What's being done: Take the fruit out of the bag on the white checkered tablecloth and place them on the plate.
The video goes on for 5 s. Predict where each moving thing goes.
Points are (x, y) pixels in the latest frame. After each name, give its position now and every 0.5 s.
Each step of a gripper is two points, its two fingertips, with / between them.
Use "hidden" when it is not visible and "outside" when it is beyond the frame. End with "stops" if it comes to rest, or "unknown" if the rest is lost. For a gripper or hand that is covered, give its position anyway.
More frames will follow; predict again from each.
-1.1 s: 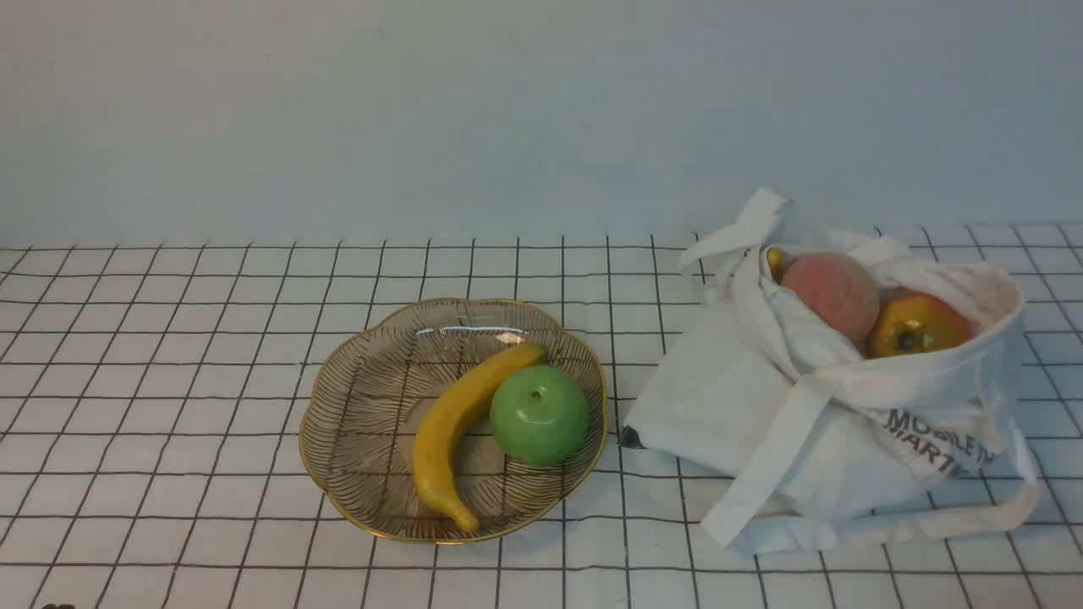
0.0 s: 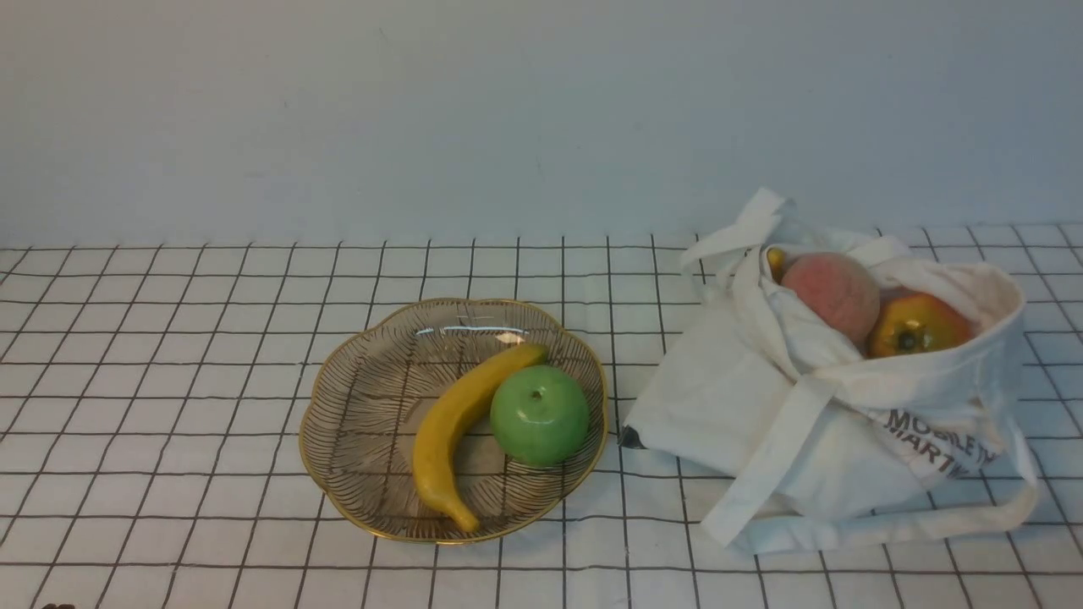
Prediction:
pink peach: (831, 298) (831, 298) (831, 298) (831, 298) (831, 298) (832, 300) (847, 286) (813, 224) (639, 243) (434, 406) (391, 416)
robot's right gripper: outside outside outside (992, 208)/(993, 208) (837, 234)/(888, 233) (791, 272)/(875, 278) (810, 281)/(880, 284) (863, 166)/(943, 169) (581, 217)/(652, 200) (397, 404)/(463, 373) (360, 415)/(433, 382)

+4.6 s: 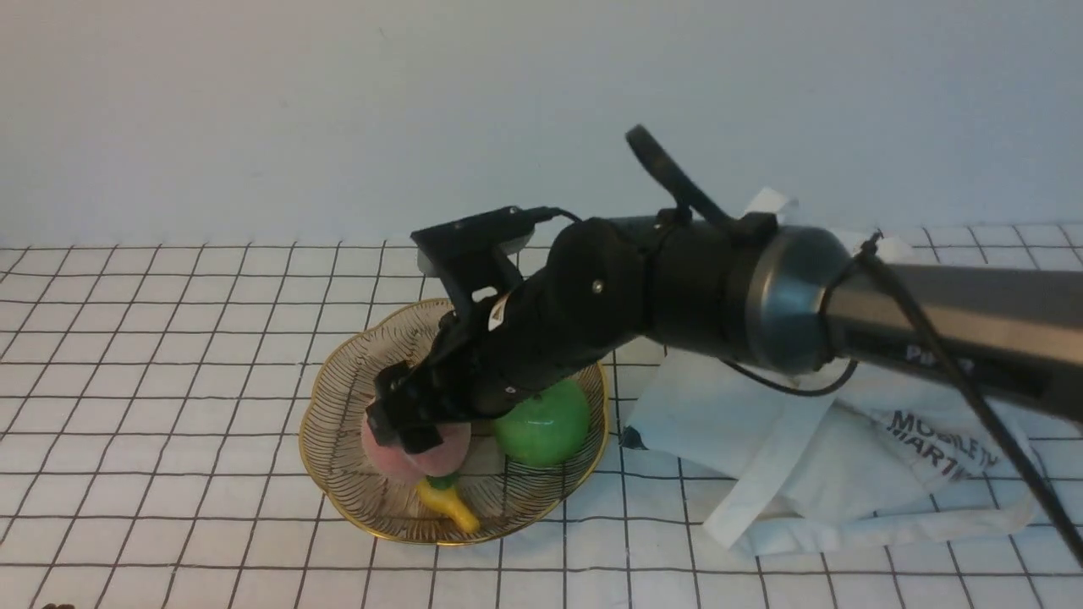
pink peach: (415, 436) (384, 411) (364, 387) (374, 375) (361, 396) (361, 407) (362, 417) stops
robot's right gripper: (387, 423)/(452, 391) (356, 416)/(435, 380) (479, 302)/(548, 255) outside outside outside outside outside outside outside outside

